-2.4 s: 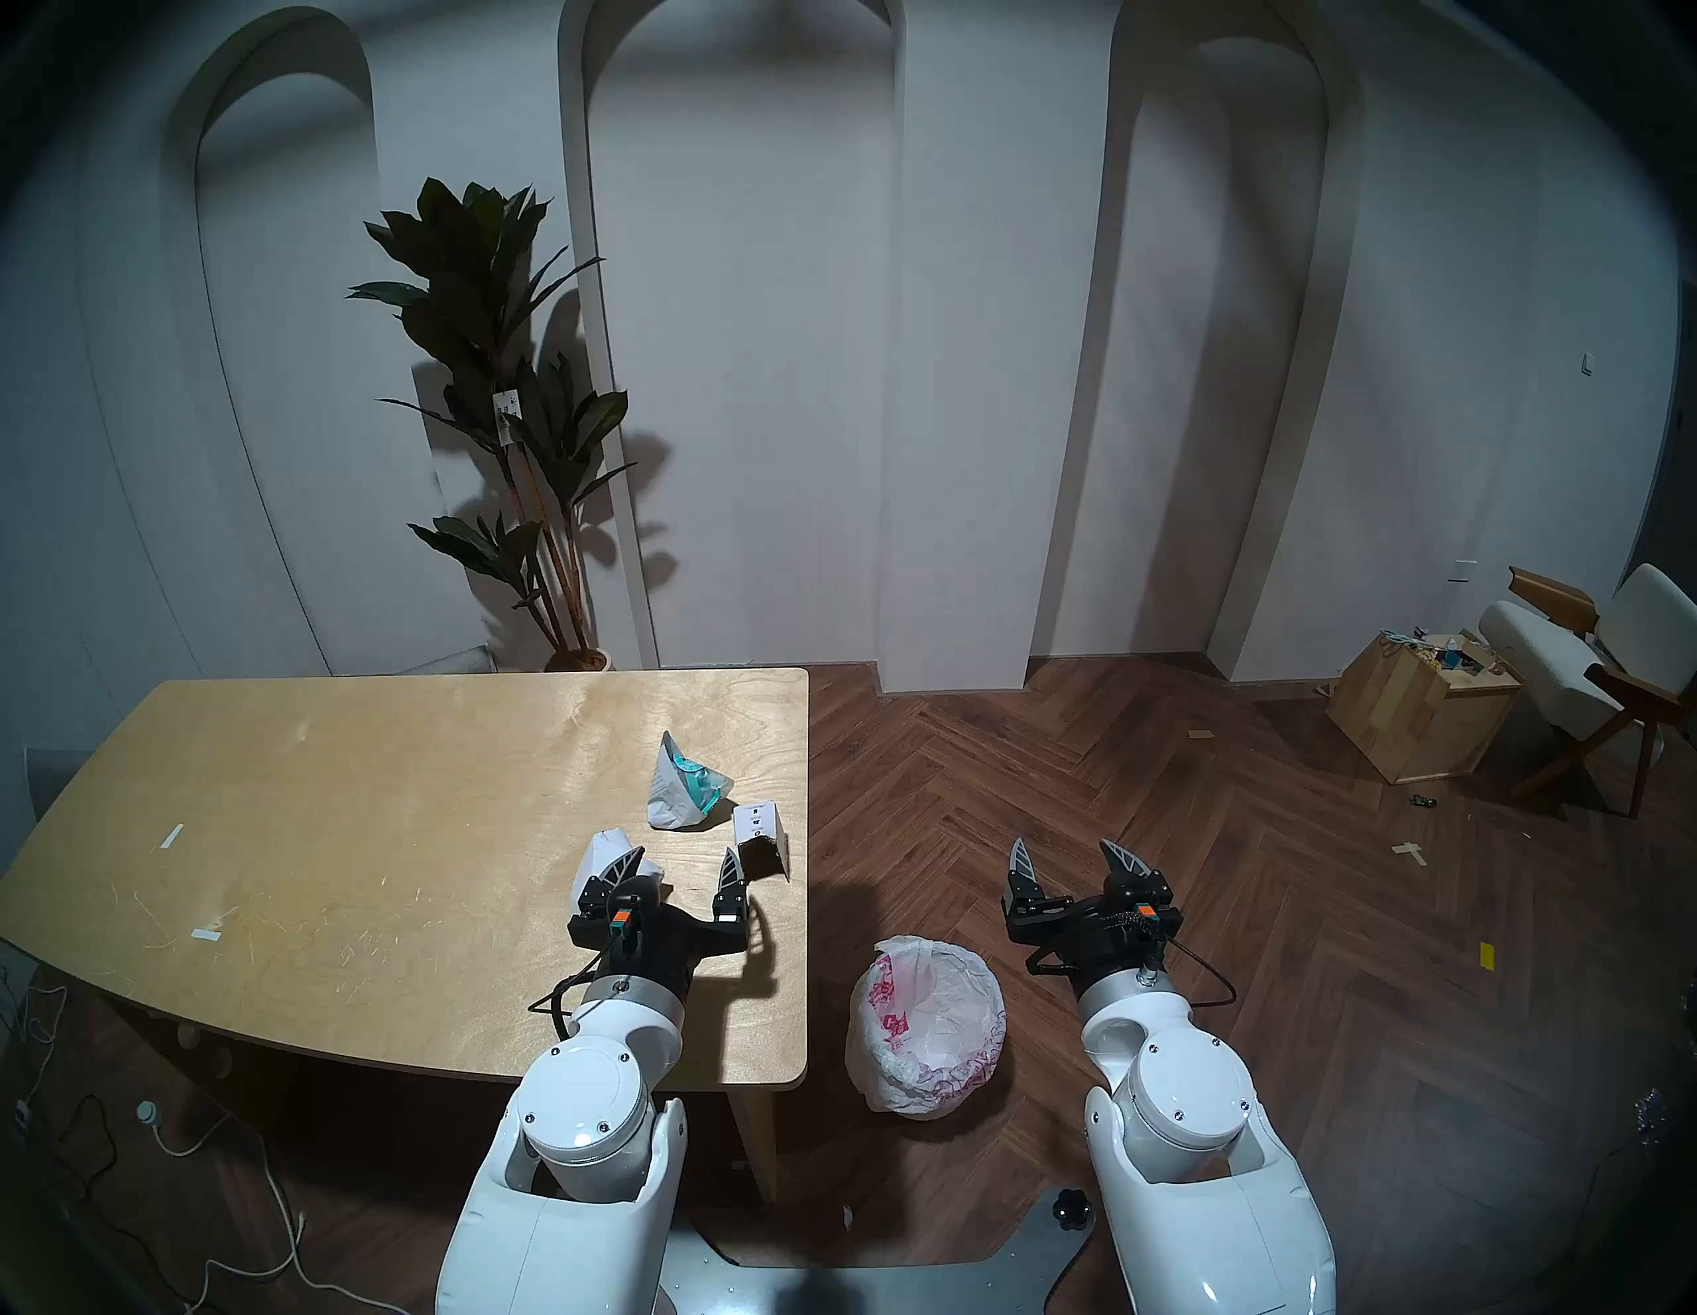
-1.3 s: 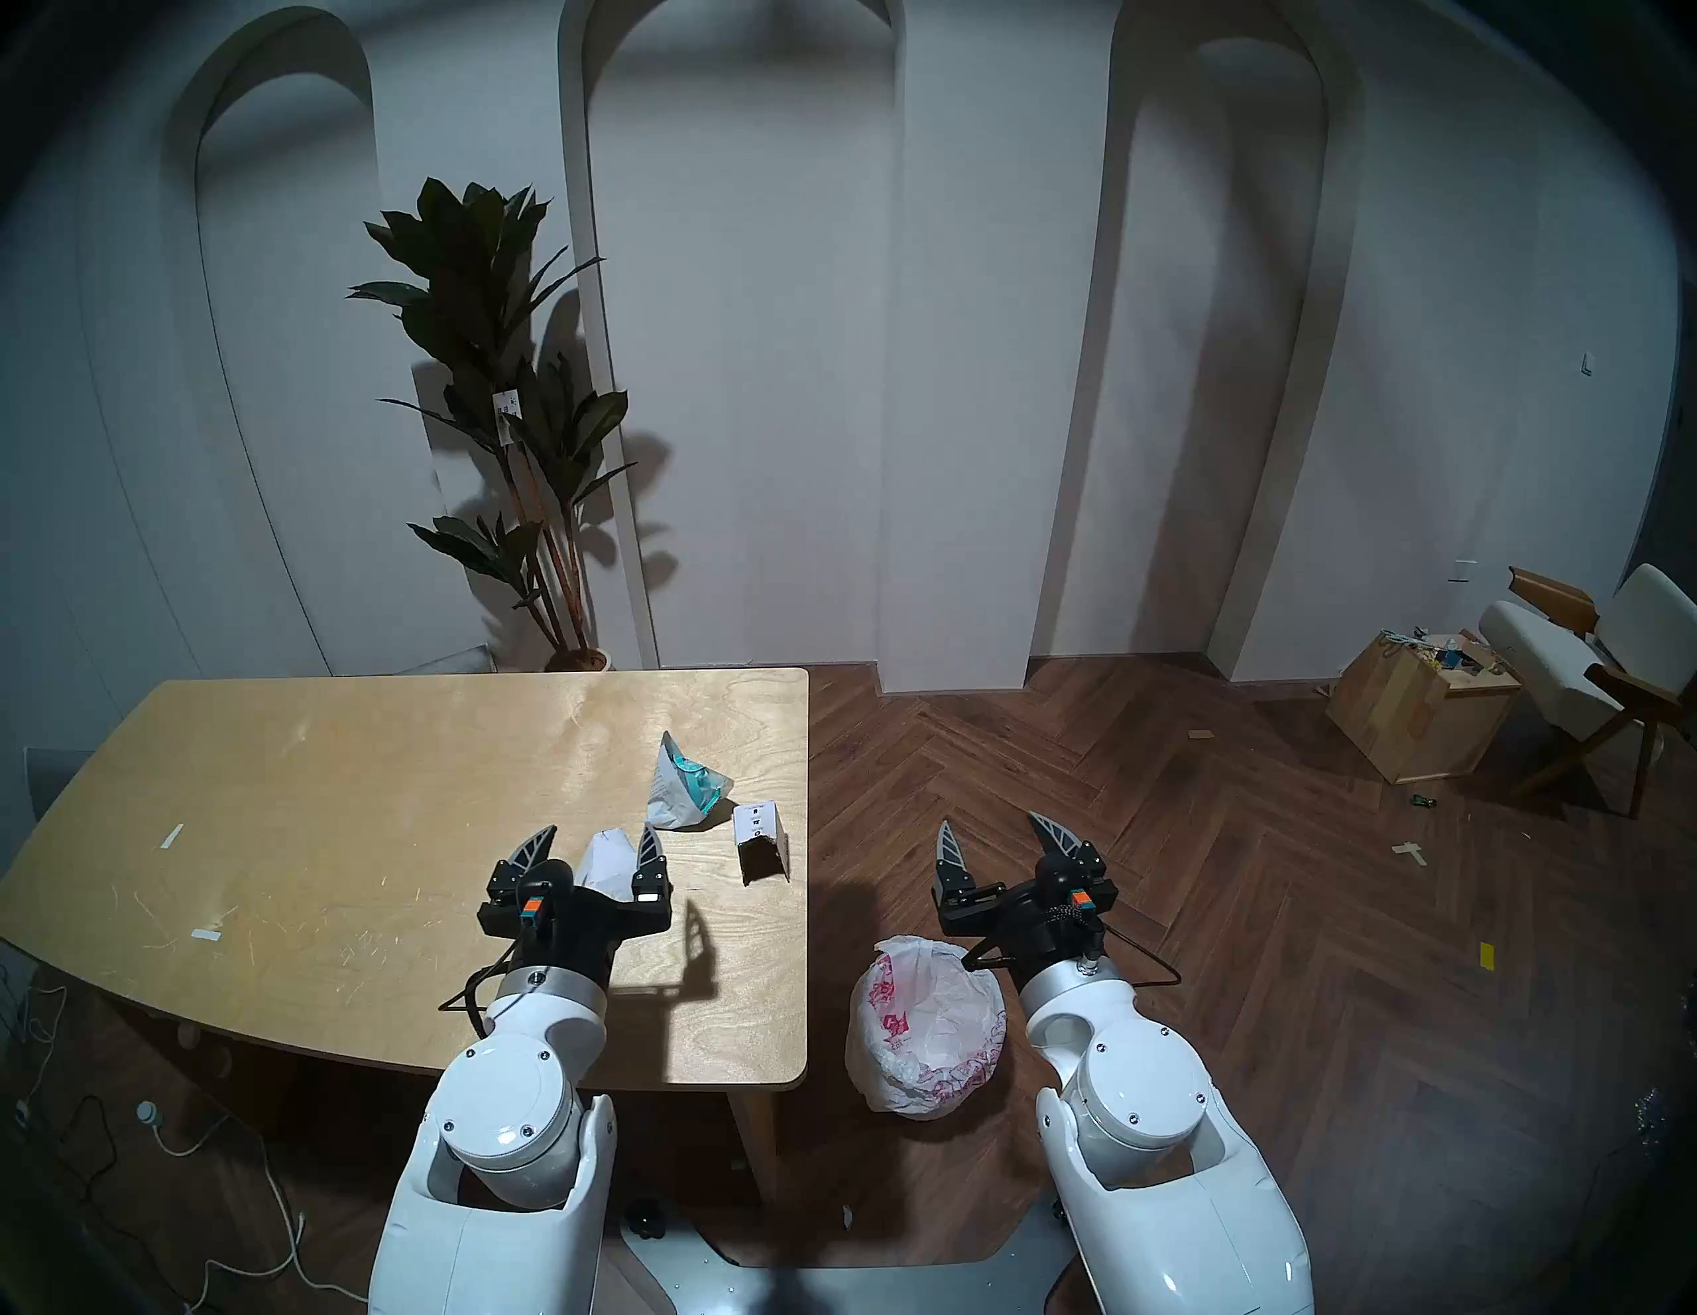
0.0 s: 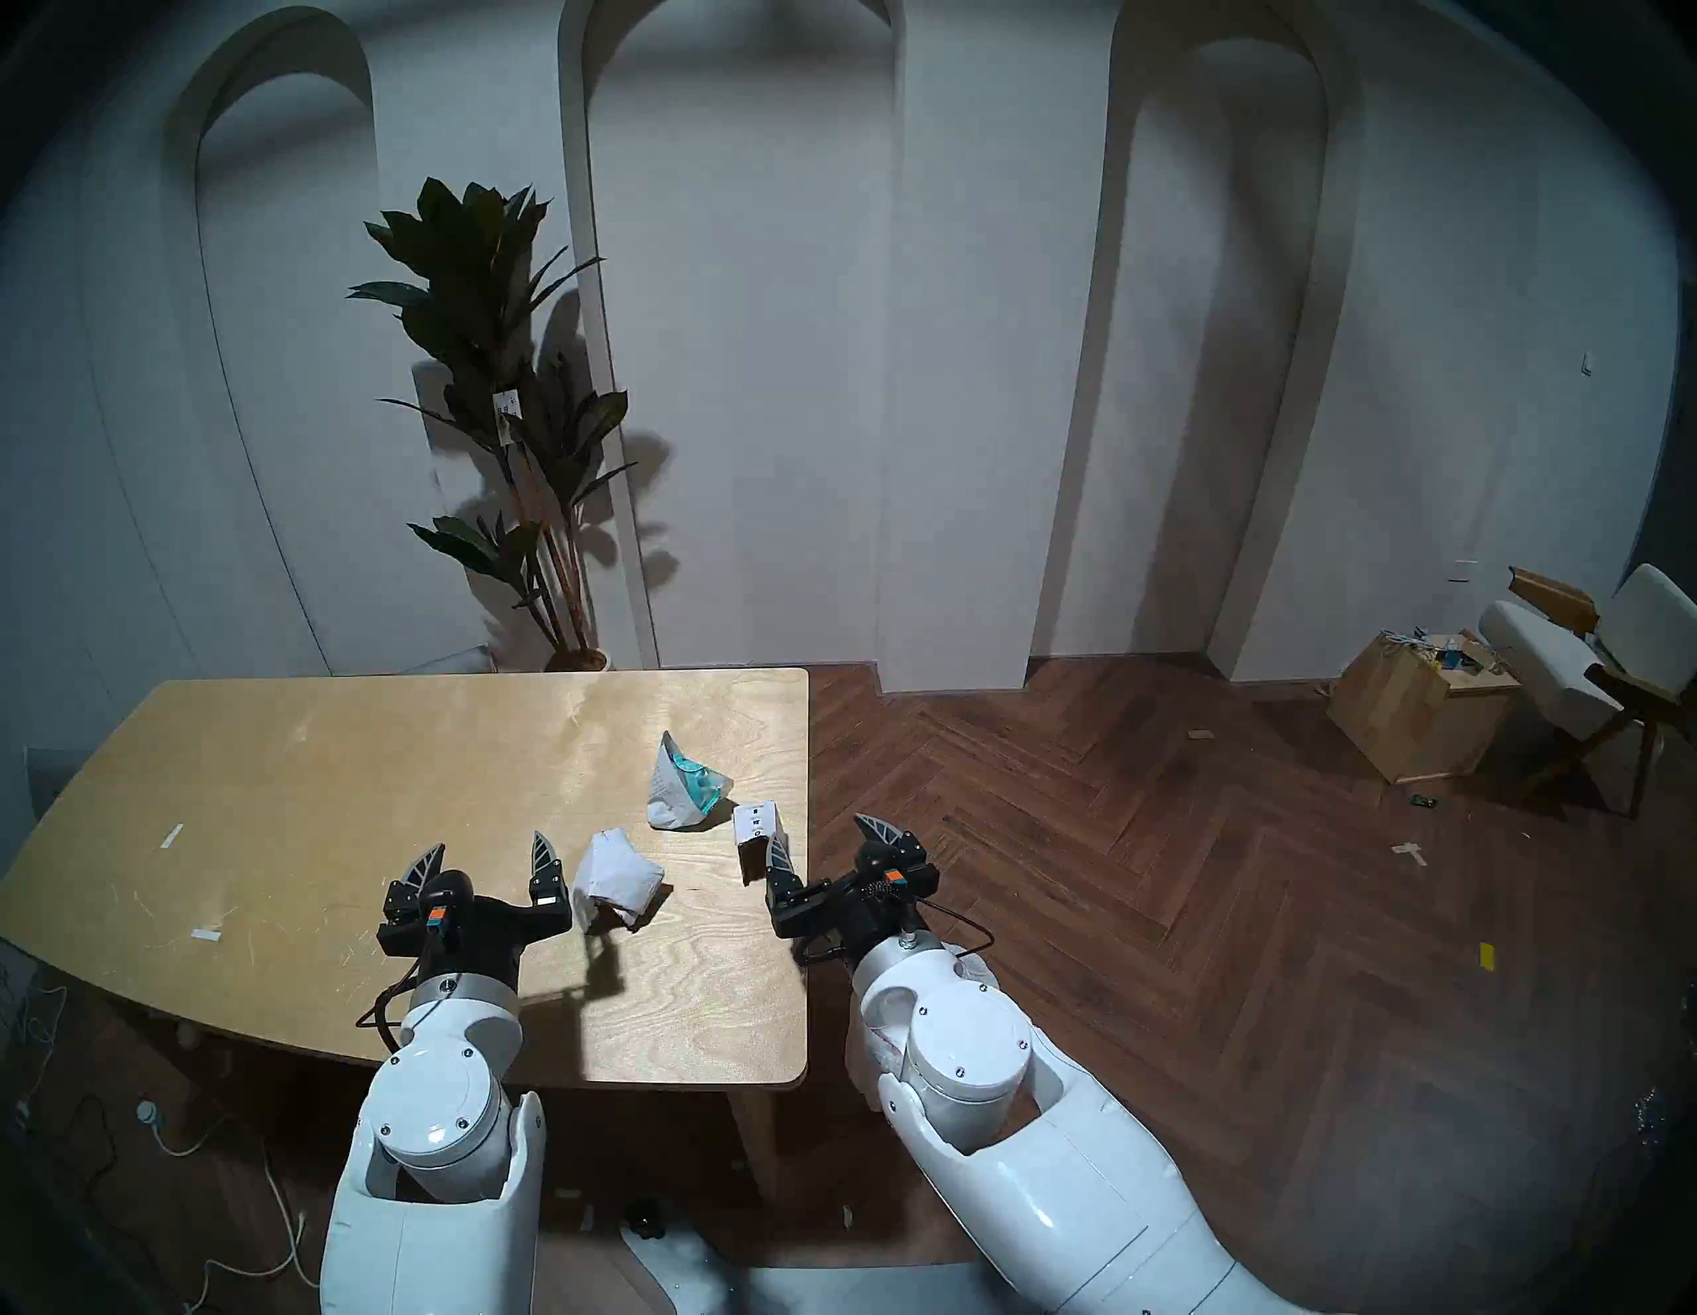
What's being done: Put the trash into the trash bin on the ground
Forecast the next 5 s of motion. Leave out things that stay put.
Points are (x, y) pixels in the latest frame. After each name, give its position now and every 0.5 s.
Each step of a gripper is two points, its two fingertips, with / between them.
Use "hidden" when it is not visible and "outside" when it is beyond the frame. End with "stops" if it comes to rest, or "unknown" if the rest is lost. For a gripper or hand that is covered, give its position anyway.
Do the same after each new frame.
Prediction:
small white and brown carton: (758, 840) (758, 840) (758, 840) (758, 840) (769, 798) (904, 750) (1000, 790) (1015, 838) (995, 836) (978, 829) (970, 820)
robot's left gripper: (434, 853)/(524, 841) (409, 860)/(499, 846) (383, 858)/(473, 843) (373, 861)/(463, 845) (391, 859)/(481, 844) stops
robot's right gripper: (840, 817)/(764, 836) (797, 806)/(723, 825) (784, 806)/(711, 823) (780, 819)/(709, 833) (769, 781)/(739, 785) (907, 742)/(891, 741) (990, 790)/(976, 789) (1003, 833)/(990, 831) (980, 834)/(967, 833) (968, 828)/(956, 827) (961, 818)/(948, 818)

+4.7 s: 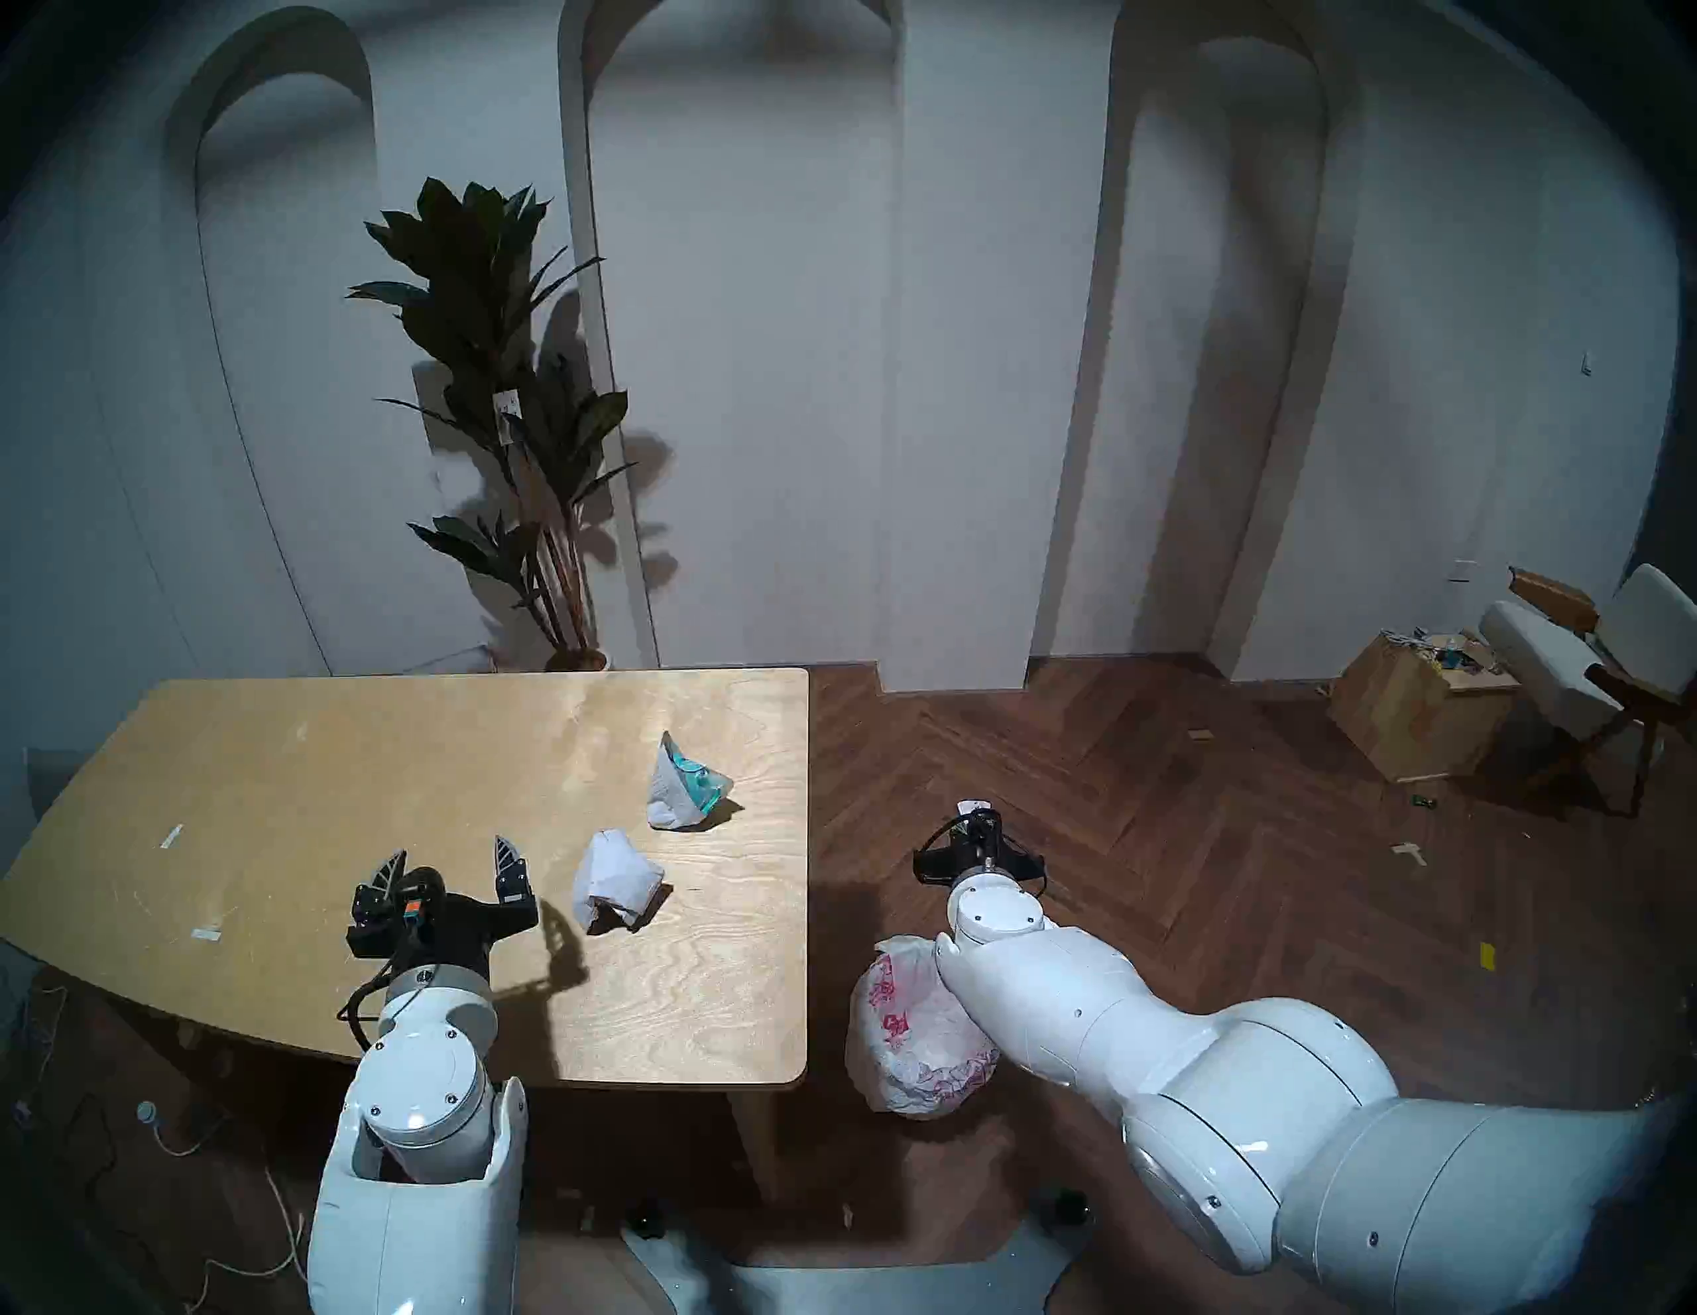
small white and brown carton: (973, 825) (968, 817) (965, 820) (954, 854) (917, 973) hidden hidden hidden hidden hidden hidden
robot's left gripper: (395, 859)/(484, 845) (395, 859)/(485, 845) (395, 859)/(485, 845) (395, 859)/(485, 844) (395, 859)/(484, 844) (395, 858)/(484, 843) (395, 858)/(484, 843) (396, 861)/(485, 846) (397, 863)/(486, 849) (398, 861)/(487, 847) (453, 833)/(540, 823)
robot's right gripper: (964, 824)/(952, 823) (959, 816)/(947, 816) (952, 820)/(941, 820) (951, 822)/(940, 823) (981, 821)/(921, 823) (1016, 806)/(956, 802) (1098, 729)/(1037, 715) (1187, 692)/(1124, 671) (1235, 677)/(1171, 655) (1298, 678)/(1232, 655) (1293, 767)/(1226, 751)

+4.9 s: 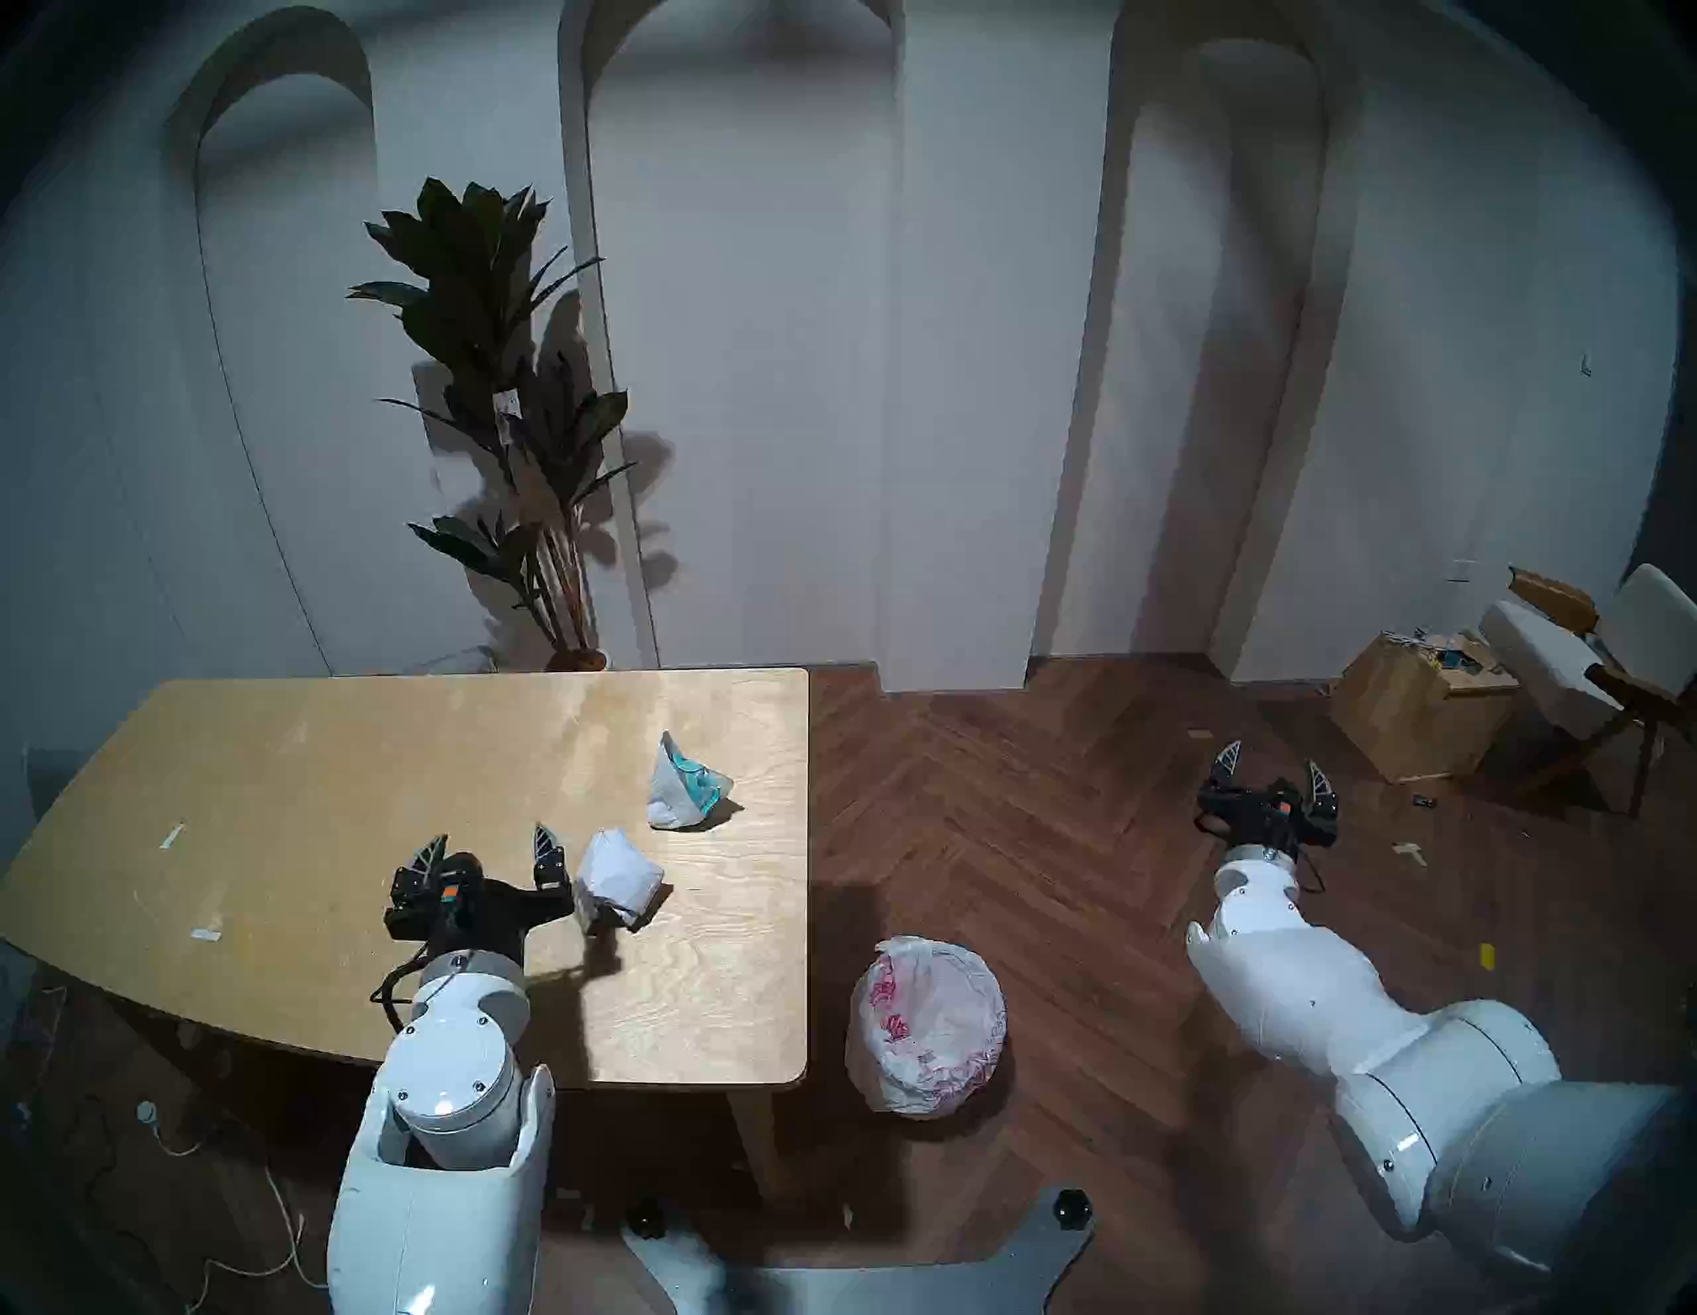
crumpled white paper: (615, 877) (615, 877) (615, 877) (615, 877) (615, 877) (615, 877) (616, 876) (617, 872) (614, 866) (601, 853) (592, 843)
robot's left gripper: (439, 841)/(527, 830) (485, 808)/(572, 801) (463, 819)/(549, 815) (483, 838)/(569, 838) (529, 861)/(615, 864) (535, 868)/(620, 873) (548, 877)/(630, 884) (569, 877)/(647, 886) (568, 873)/(645, 882) (543, 841)/(621, 847) (574, 835)/(604, 836)
robot's right gripper: (1294, 757)/(1227, 739) (1297, 764)/(1229, 750) (1296, 756)/(1227, 744) (1293, 756)/(1224, 744) (1287, 754)/(1218, 744) (1292, 760)/(1223, 750) (1292, 773)/(1224, 762) (1291, 791)/(1225, 779) (1299, 813)/(1232, 797) (1315, 832)/(1246, 814) (1319, 843)/(1249, 825)

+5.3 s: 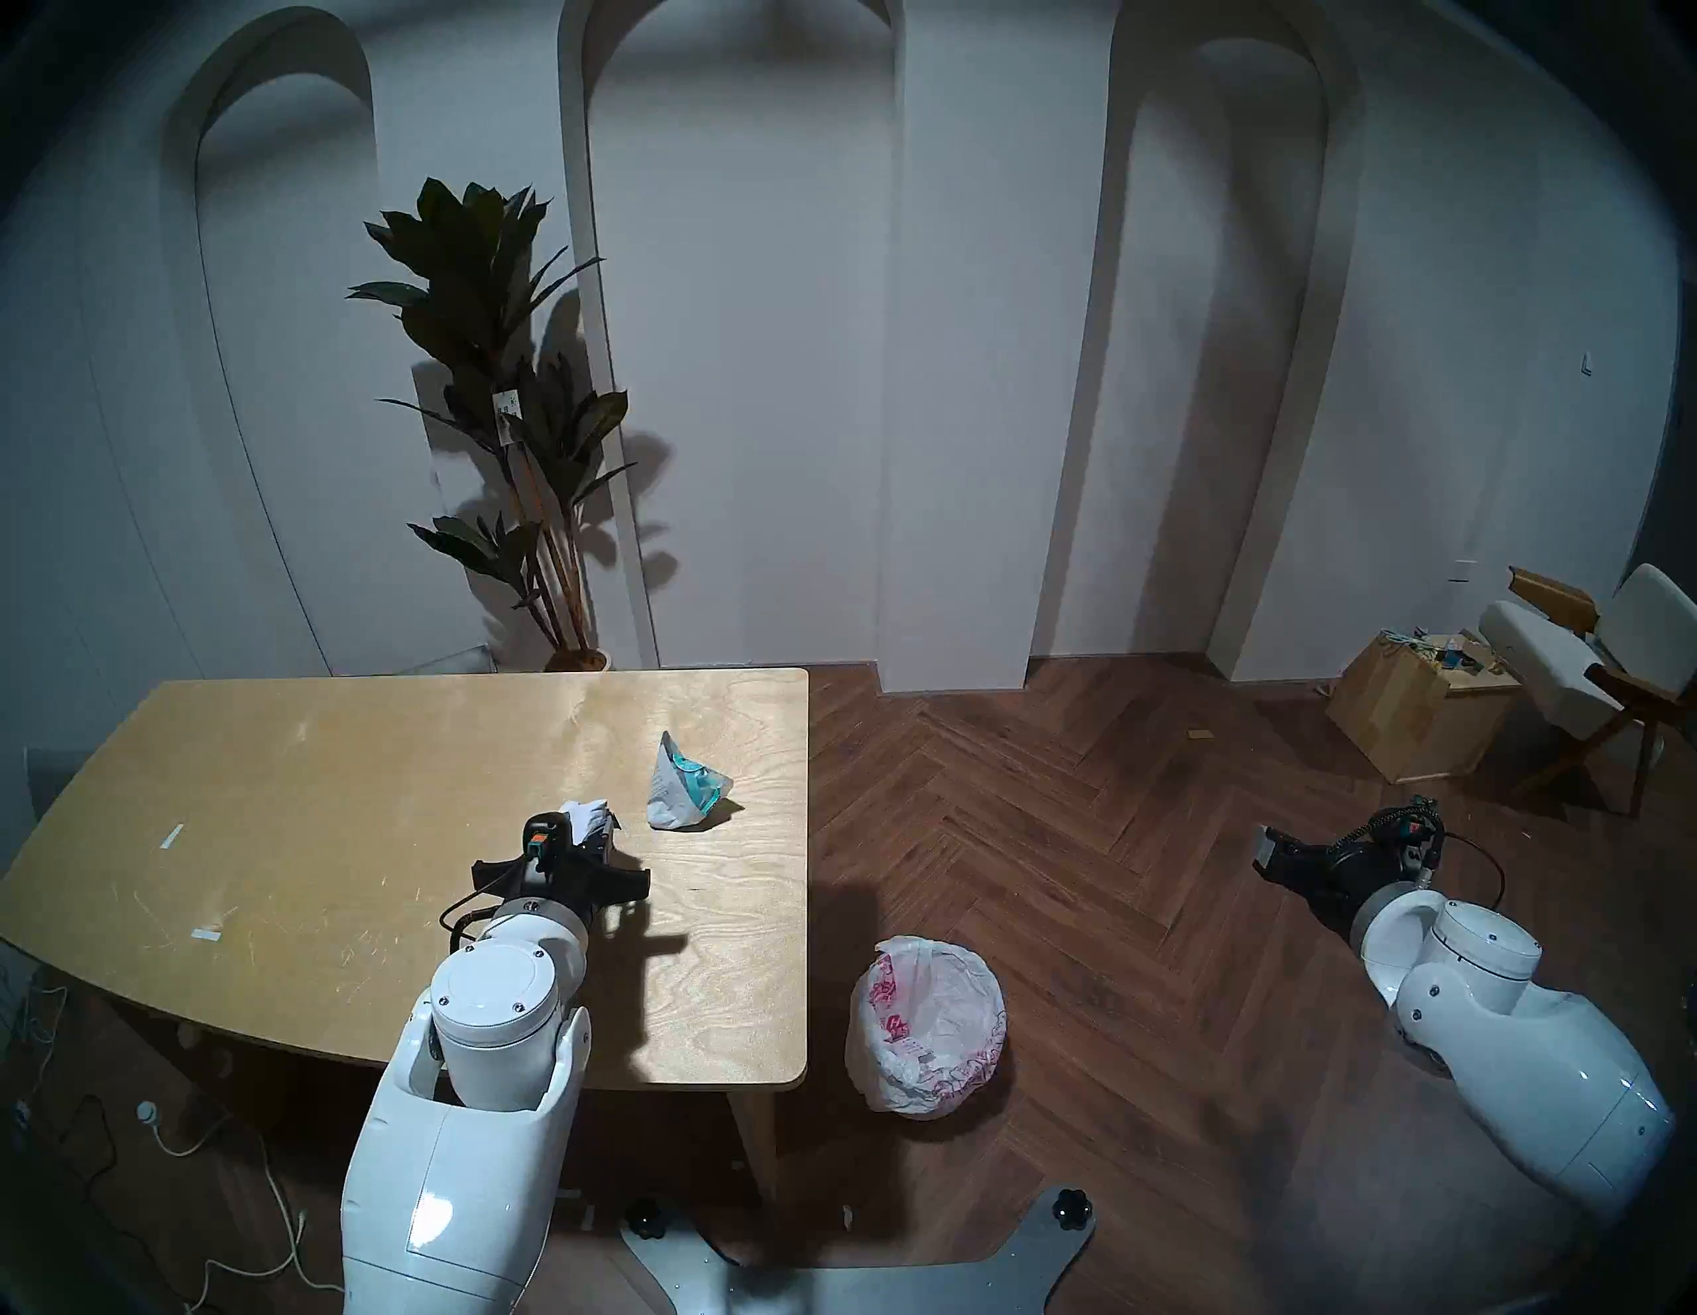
crumpled white paper: (586, 838) (629, 754) (734, 712) (828, 708) (884, 721) (937, 738) (964, 751) (975, 759) hidden hidden hidden
robot's left gripper: (564, 819)/(592, 821) (583, 744)/(601, 746) (731, 678)/(750, 681) (823, 695)/(837, 698) (879, 694)/(892, 698) (936, 728)/(946, 731) (966, 744)/(975, 747) (967, 759)/(976, 761) (978, 761)/(987, 763) stops

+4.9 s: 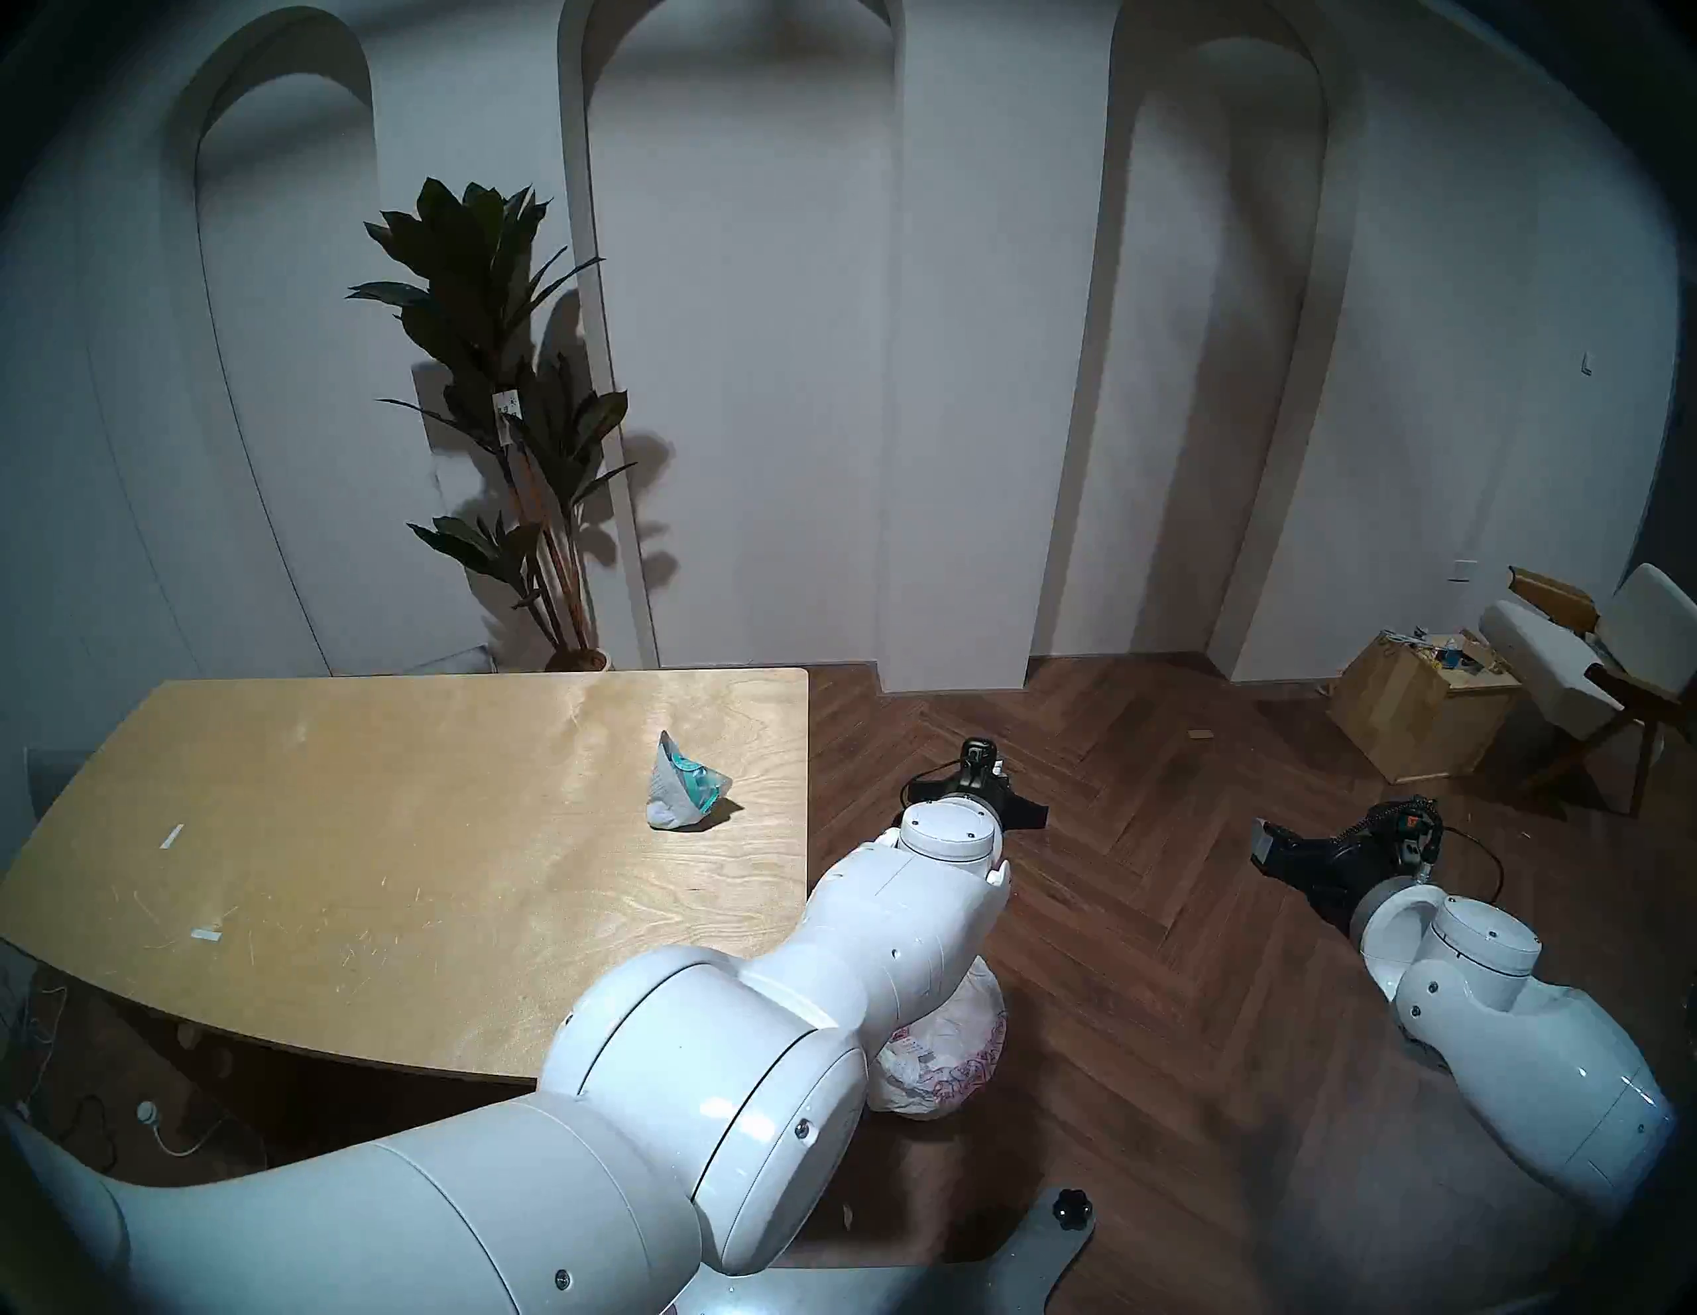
crumpled white paper: hidden hidden hidden hidden hidden hidden (936, 949) (924, 987) (909, 1034) stops
robot's left gripper: (979, 772)/(987, 773) (984, 762)/(992, 764) (986, 759)/(995, 760) (985, 760)/(993, 761) (968, 762)/(976, 763) (954, 763)/(962, 765) (953, 760)/(961, 762) (923, 750)/(985, 763) (910, 716)/(973, 731) (880, 584)/(946, 600) (691, 535)/(759, 538)

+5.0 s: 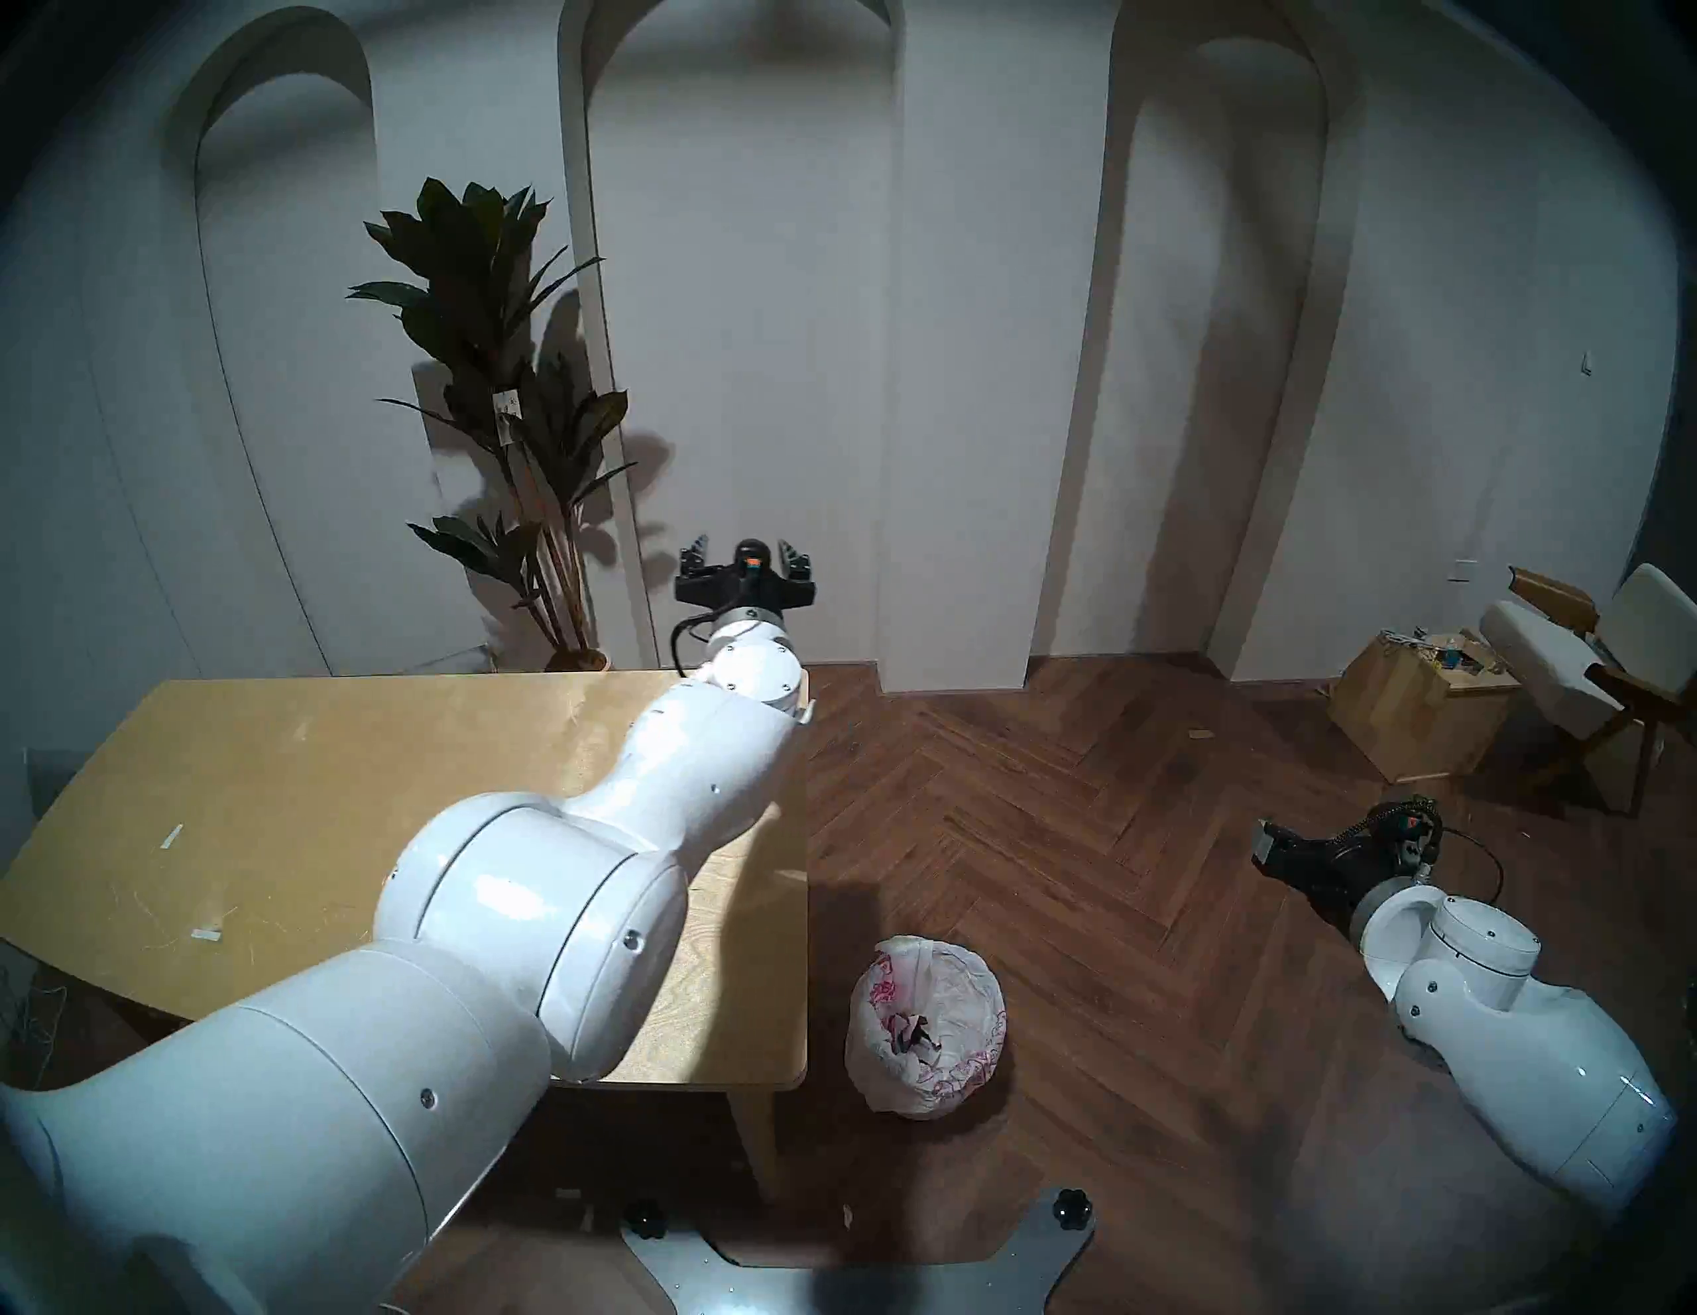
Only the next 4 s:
robot's left gripper: (691, 535)/(759, 538) (498, 543)/(568, 534) (344, 574)/(416, 558) (266, 594)/(339, 576) (232, 633)/(306, 618) (227, 637)/(301, 624) (248, 634)/(325, 628) (253, 644)/(330, 643) (237, 603)/(316, 605)
robot's right gripper: (1317, 834)/(1247, 818) (1316, 837)/(1246, 820) (1288, 822)/(1219, 807) (1211, 785)/(1143, 772) (1135, 747)/(1067, 737) (1091, 733)/(1024, 725) (1069, 735)/(1000, 728) (1019, 736)/(950, 729) (985, 737)/(915, 729)

